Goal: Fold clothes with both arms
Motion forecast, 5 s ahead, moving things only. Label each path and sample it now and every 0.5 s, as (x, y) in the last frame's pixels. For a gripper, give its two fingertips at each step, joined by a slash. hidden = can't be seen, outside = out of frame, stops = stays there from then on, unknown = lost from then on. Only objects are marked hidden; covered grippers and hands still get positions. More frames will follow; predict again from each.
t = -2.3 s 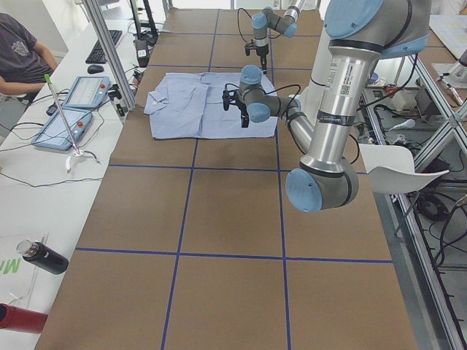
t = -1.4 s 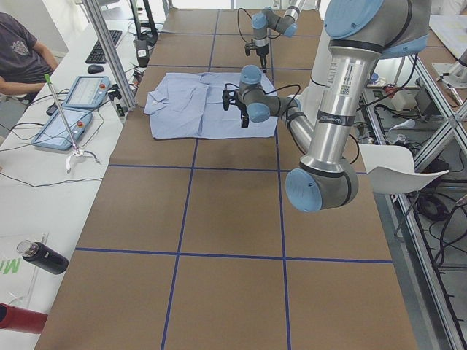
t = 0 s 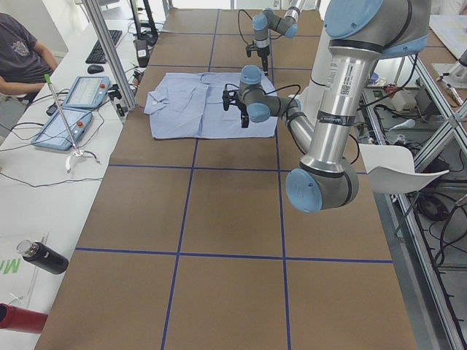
robot's left gripper: (243, 127)/(242, 111) (243, 127)/(242, 111) (243, 127)/(242, 111) (243, 127)/(242, 111) (243, 127)/(242, 111) (243, 127)/(242, 111) (243, 128)/(242, 112) (243, 128)/(242, 112) (245, 130)/(244, 114) (264, 129)/(259, 115) (274, 135)/(268, 121)

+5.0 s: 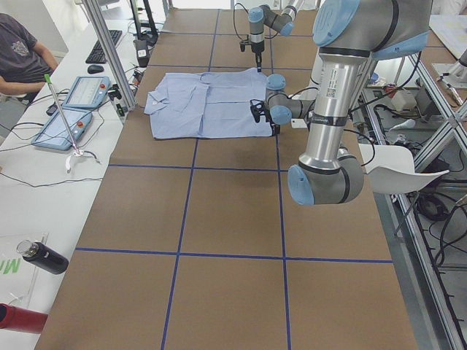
light blue shirt: (211, 106) (211, 106) (211, 106) (211, 106) (211, 106) (213, 104) (215, 103) (225, 101) (233, 103) (238, 105) (232, 106)
robot's left gripper: (274, 135)/(268, 122) (273, 138)/(268, 128) (271, 138)/(268, 132) (270, 137)/(268, 133) (269, 133)/(269, 133) (270, 133)/(270, 133) (274, 126)/(274, 126) (286, 118)/(286, 118) (304, 112)/(304, 112) (296, 109)/(296, 109) (277, 111)/(277, 111)
robot's right gripper: (260, 72)/(260, 72) (259, 72)/(259, 72) (259, 72)/(259, 71) (259, 71)/(259, 71) (259, 71)/(259, 71) (259, 71)/(259, 71) (262, 66)/(262, 66) (274, 53)/(274, 53) (284, 49)/(284, 49) (278, 53)/(278, 53) (260, 51)/(260, 51)

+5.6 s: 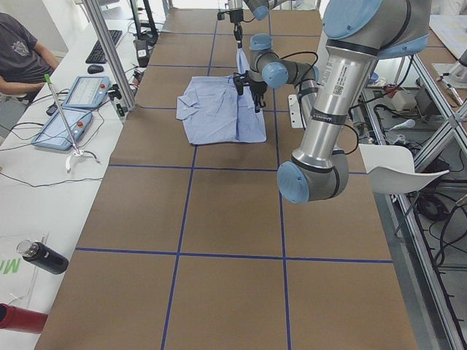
light blue shirt: (225, 108) (221, 109) (218, 108) (214, 107) (213, 107) (212, 107) (212, 108) stops
robot's left gripper: (257, 112)/(257, 112) (240, 109)/(240, 109) (225, 110)/(225, 110) (208, 114)/(208, 114) (194, 114)/(194, 114) (184, 126)/(184, 126) (183, 132)/(183, 132) (183, 134)/(183, 134) (184, 135)/(183, 131) (185, 137)/(182, 123) (193, 127)/(189, 112)
robot's right gripper: (241, 49)/(241, 48) (226, 51)/(226, 51) (212, 48)/(212, 48) (201, 52)/(201, 52) (191, 56)/(191, 56) (189, 61)/(189, 61) (192, 69)/(192, 69) (194, 71)/(194, 71) (192, 70)/(193, 70) (189, 66)/(195, 63) (208, 68)/(213, 64)

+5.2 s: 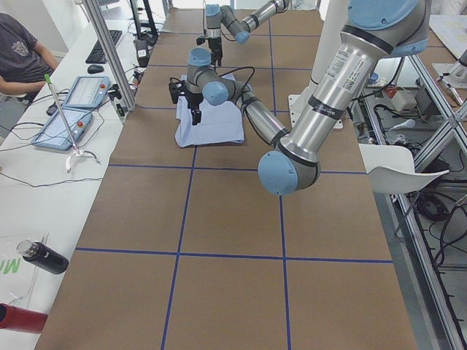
light blue shirt: (210, 111) (210, 111) (210, 111) (210, 111) (214, 107) (230, 91) (237, 88) (243, 88) (249, 87) stops
robot's left gripper: (195, 124)/(190, 109) (196, 121)/(192, 105) (197, 121)/(193, 105) (197, 120)/(193, 105) (197, 120)/(193, 105) (197, 120)/(193, 105) (197, 120)/(193, 105) (199, 120)/(195, 104) (223, 113)/(220, 97) (260, 109)/(255, 95) (259, 120)/(255, 108)
robot's right gripper: (216, 72)/(221, 67) (224, 76)/(229, 71) (228, 79)/(232, 74) (231, 75)/(232, 75) (232, 70)/(232, 70) (254, 48)/(254, 48) (277, 47)/(277, 47) (292, 52)/(291, 52) (278, 50)/(276, 52) (251, 43)/(250, 45) (243, 41)/(242, 43)

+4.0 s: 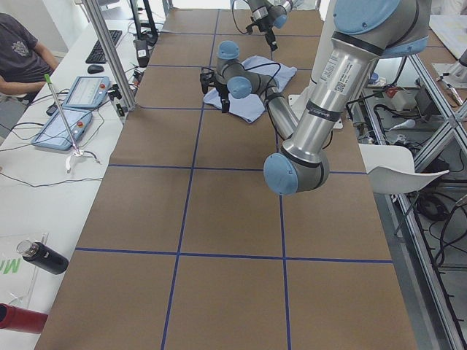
light blue shirt: (250, 87) (250, 87) (250, 87) (250, 87) (250, 87) (250, 87) (249, 87) (248, 87) (240, 93) (232, 97) (223, 99)
robot's left gripper: (224, 112)/(222, 97) (260, 109)/(255, 95) (259, 121)/(255, 108) (257, 122)/(253, 111) (253, 123)/(250, 114) (250, 124)/(247, 115) (250, 122)/(248, 117) (245, 115)/(245, 115) (216, 111)/(216, 111) (184, 108)/(184, 108) (171, 105)/(170, 105)
robot's right gripper: (276, 50)/(274, 52) (250, 43)/(249, 44) (243, 41)/(242, 43) (242, 41)/(241, 43) (242, 41)/(241, 43) (241, 42)/(241, 43) (241, 42)/(241, 43) (240, 41)/(240, 42) (238, 38)/(238, 40) stops

